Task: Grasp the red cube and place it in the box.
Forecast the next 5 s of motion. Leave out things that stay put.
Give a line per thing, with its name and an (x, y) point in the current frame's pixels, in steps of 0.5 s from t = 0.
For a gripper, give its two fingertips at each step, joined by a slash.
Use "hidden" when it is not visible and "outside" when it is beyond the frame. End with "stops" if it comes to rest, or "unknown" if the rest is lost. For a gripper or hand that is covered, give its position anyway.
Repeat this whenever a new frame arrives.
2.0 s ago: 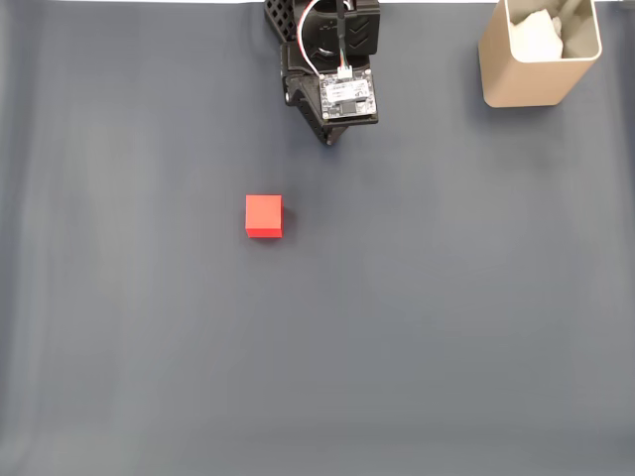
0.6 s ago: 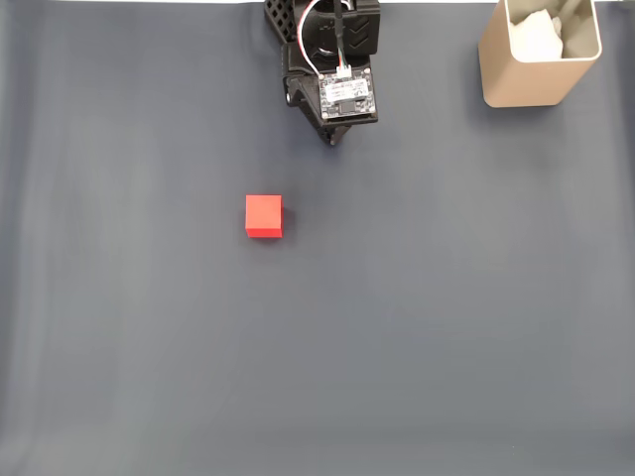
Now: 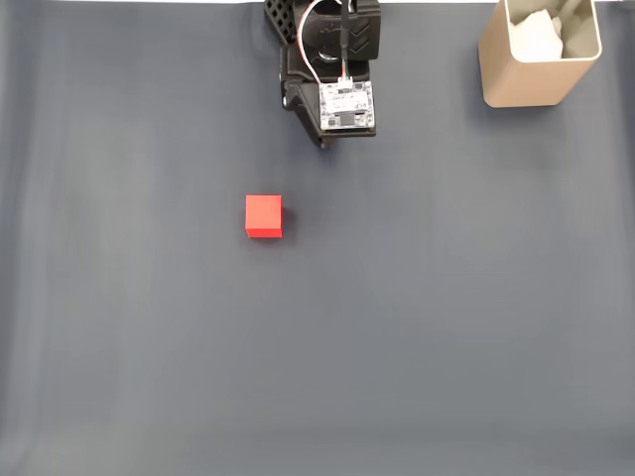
black robot gripper: (320, 147)/(326, 148) (323, 177)/(330, 178) (318, 171)/(327, 173) (283, 161)/(292, 164) (249, 144)/(278, 154) (230, 142)/(294, 159) (222, 158)/(306, 171) (214, 173)/(317, 184) (217, 185)/(322, 194) (223, 197)/(326, 204) (228, 205)/(330, 210)

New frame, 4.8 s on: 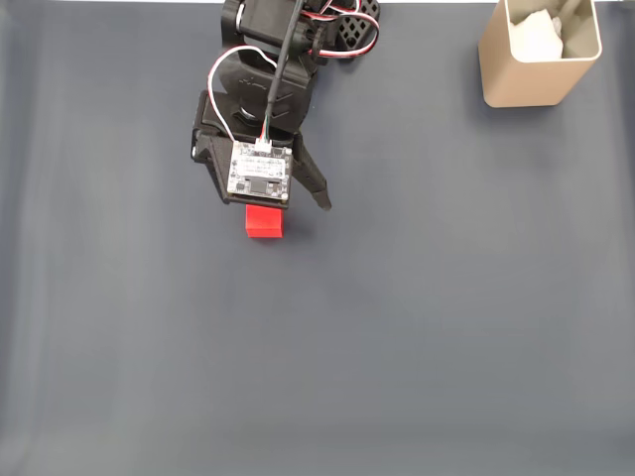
red cube: (264, 215) (264, 215) (264, 215) (264, 215) (266, 216) (271, 217) (273, 217) (284, 215) (308, 210) (350, 202) (416, 182)
black robot gripper: (226, 203)/(328, 209) (231, 207)/(332, 212) (236, 210)/(336, 214) (241, 213)/(340, 216) (245, 215)/(343, 217) (250, 217)/(342, 219) (253, 219)/(314, 222) (264, 218)/(304, 221) (288, 214)/(328, 214) (329, 208)/(373, 204) (395, 194)/(442, 182)

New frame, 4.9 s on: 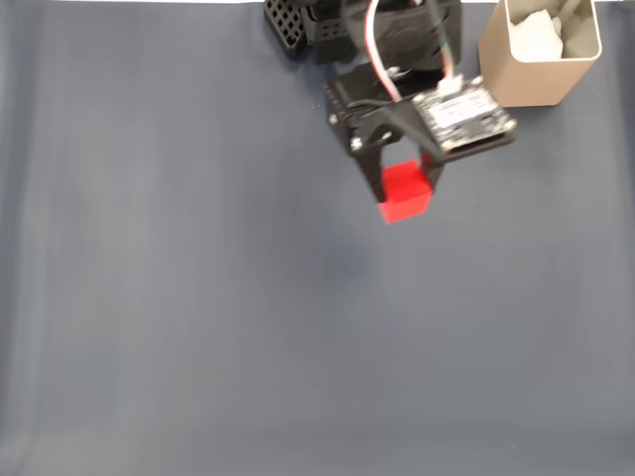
red cube: (405, 191) (463, 146) (521, 101) (567, 56) (566, 21) (565, 4) (563, 4) (562, 9) (569, 10) (573, 16) (543, 44)
black robot gripper: (382, 202)/(433, 191) (449, 159)/(482, 143) (515, 116)/(530, 94) (569, 73)/(569, 47) (572, 34)/(567, 12) (573, 13)/(566, 0) (572, 11)/(564, 0) (570, 18)/(562, 1) (577, 21)/(569, 1) (588, 20)/(578, 0) (588, 21)/(573, 0)

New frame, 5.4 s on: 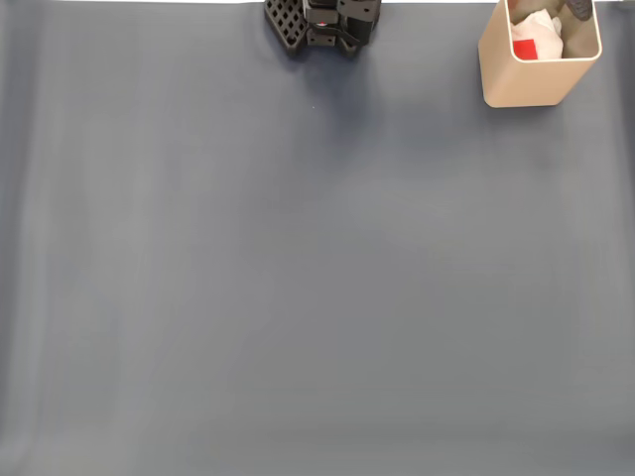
black robot gripper: (585, 20)/(573, 0) (581, 23)/(570, 1) (581, 36)/(575, 20) (555, 83)/(555, 76) (495, 154)/(501, 148) (430, 219)/(441, 216) (354, 239)/(365, 239) (322, 232)/(332, 233) (318, 216)/(326, 218) (316, 202)/(324, 204) (318, 188)/(325, 190)

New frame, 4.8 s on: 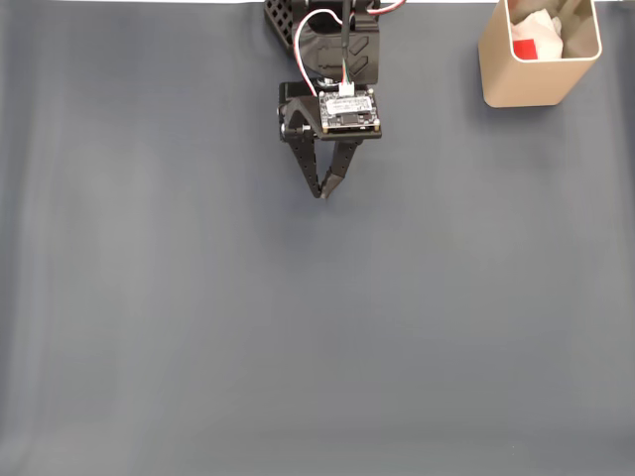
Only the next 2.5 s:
black robot gripper: (316, 196)/(324, 198) (319, 175)/(327, 177) (322, 154)/(329, 155) (328, 145)/(333, 146) (333, 145)/(338, 145) (333, 145)/(338, 146)

